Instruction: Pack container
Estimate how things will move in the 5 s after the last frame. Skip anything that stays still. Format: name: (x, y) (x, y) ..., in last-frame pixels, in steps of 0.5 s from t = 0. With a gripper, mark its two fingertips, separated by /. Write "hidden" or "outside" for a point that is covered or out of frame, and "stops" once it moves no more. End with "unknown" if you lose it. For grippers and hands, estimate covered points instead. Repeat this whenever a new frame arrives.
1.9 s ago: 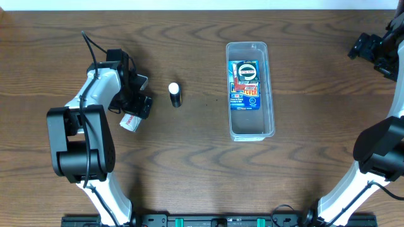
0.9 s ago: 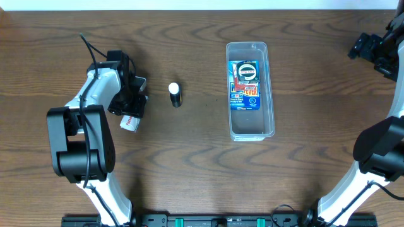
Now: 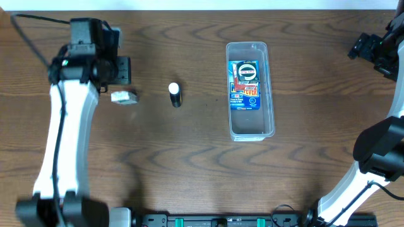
white Panadol box: (124, 96) (124, 120) (124, 120) (124, 120) (124, 120) (124, 119) (124, 117) (124, 115) (124, 114) hidden hidden
robot's left gripper: (110, 69)/(128, 70) (112, 81)/(136, 83) (113, 103)/(136, 104) (107, 116)/(129, 117) (111, 120)/(133, 122) (113, 122)/(134, 124) (115, 124)/(133, 126) (117, 123)/(131, 124) (119, 98)/(134, 98) (178, 62)/(196, 67) (233, 84)/(251, 85)

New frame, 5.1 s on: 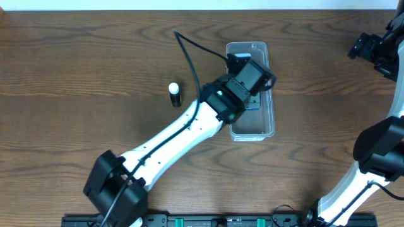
robot's left gripper: (237, 89)/(254, 89) (248, 102)/(264, 102) (249, 111)/(265, 111) (249, 114)/(265, 114) (251, 114)/(269, 114) (250, 114)/(268, 115) (193, 76)/(215, 76) (151, 76)/(177, 74) (156, 86)/(181, 86) (161, 87)/(186, 89) (158, 92)/(183, 92)

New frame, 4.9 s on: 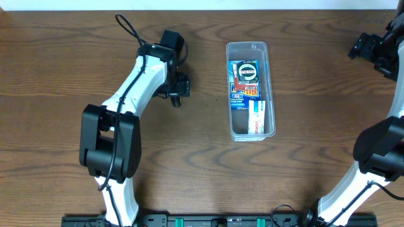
small dark bottle with white cap: (175, 95) (175, 95) (175, 95) (175, 95) (174, 96) hidden hidden hidden hidden (242, 113) (243, 113)
robot's left gripper: (158, 93)/(183, 93) (163, 91)/(187, 91) (163, 95)/(187, 95) (166, 95)/(185, 95) (171, 96)/(180, 96) (172, 86)/(181, 86) (224, 92)/(233, 93) (238, 97)/(247, 98) (238, 104)/(247, 105) (239, 110)/(248, 110) (237, 112)/(247, 112)

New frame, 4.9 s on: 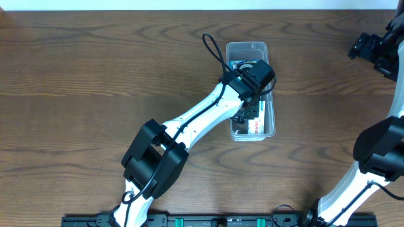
robot's left gripper: (237, 112)/(247, 112) (238, 110)/(250, 110) (237, 110)/(250, 111) (244, 89)/(264, 91) (188, 82)/(218, 85) (156, 116)/(195, 126) (142, 136)/(180, 146) (149, 134)/(183, 146) (125, 126)/(159, 131) (108, 128)/(142, 129) (103, 127)/(137, 126)

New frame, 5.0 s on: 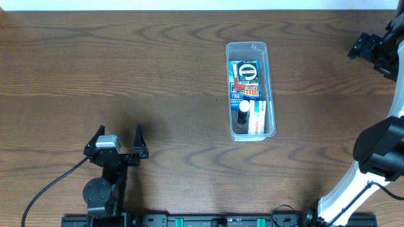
robot's right gripper: (354, 57)/(384, 74) (354, 57)/(384, 74) (354, 57)/(384, 74) (354, 57)/(384, 74) (354, 57)/(384, 73) (384, 35)/outside (343, 81)/(384, 94) (310, 112)/(346, 115) (298, 121)/(333, 119) (292, 127)/(326, 125) (292, 128)/(327, 124)

